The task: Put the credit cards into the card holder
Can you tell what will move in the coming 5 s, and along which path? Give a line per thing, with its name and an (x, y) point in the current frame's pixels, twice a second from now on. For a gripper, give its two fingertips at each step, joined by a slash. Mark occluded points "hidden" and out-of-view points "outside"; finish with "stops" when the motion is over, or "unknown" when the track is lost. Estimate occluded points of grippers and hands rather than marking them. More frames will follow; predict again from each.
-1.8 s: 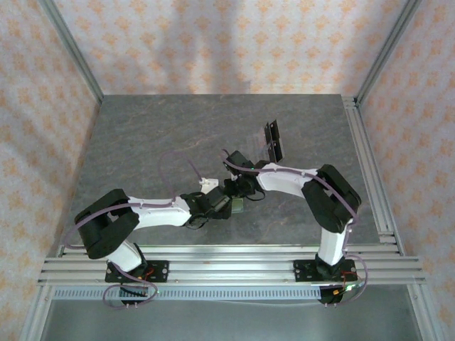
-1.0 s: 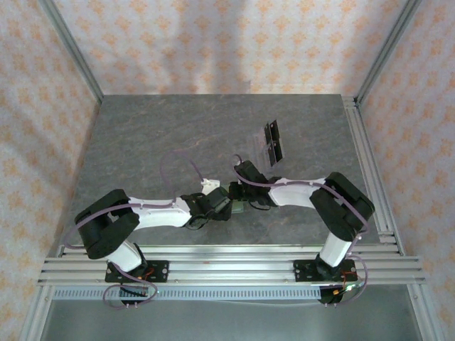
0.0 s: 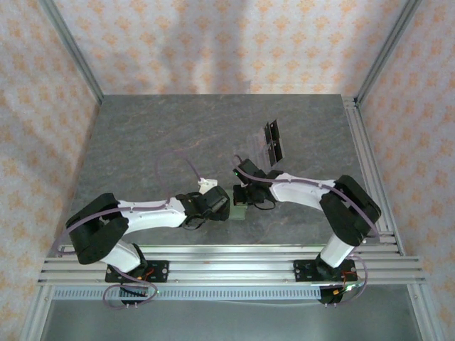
robot's left gripper: (199, 203)/(224, 206) (199, 203)/(223, 206) (193, 199)/(219, 201) (189, 199)/(215, 200) (188, 200)/(214, 201) (188, 200)/(214, 201) (194, 201)/(219, 203) (200, 206)/(224, 209) stops
robot's right gripper: (238, 199)/(238, 199) (244, 200)/(253, 199) (238, 198)/(247, 197) (239, 201)/(246, 200) (238, 199)/(244, 198) (242, 200)/(242, 200) (245, 198)/(245, 198) (241, 196)/(241, 196) stops

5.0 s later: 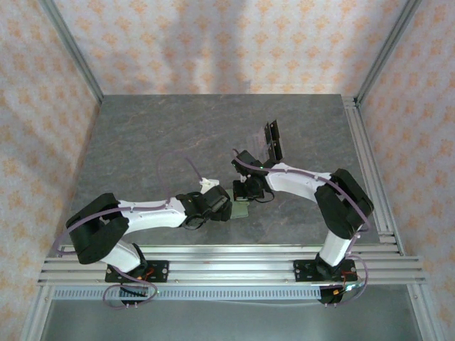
robot's left gripper: (201, 203)/(226, 207) (201, 203)/(226, 207) (201, 203)/(226, 207) (201, 203)/(226, 207) (203, 202)/(227, 205) (196, 200)/(221, 202) (189, 198)/(215, 199) (186, 197)/(212, 198) (170, 177)/(197, 173) (142, 150)/(172, 146) (120, 160)/(147, 155)
robot's right gripper: (239, 198)/(240, 198) (238, 197)/(239, 197) (237, 199)/(238, 199) (237, 199)/(237, 199) (238, 202)/(238, 202) (237, 202)/(238, 202) (238, 204)/(239, 204) (227, 201)/(236, 200) (225, 187)/(249, 186) (286, 139)/(312, 147) (318, 151)/(341, 163)

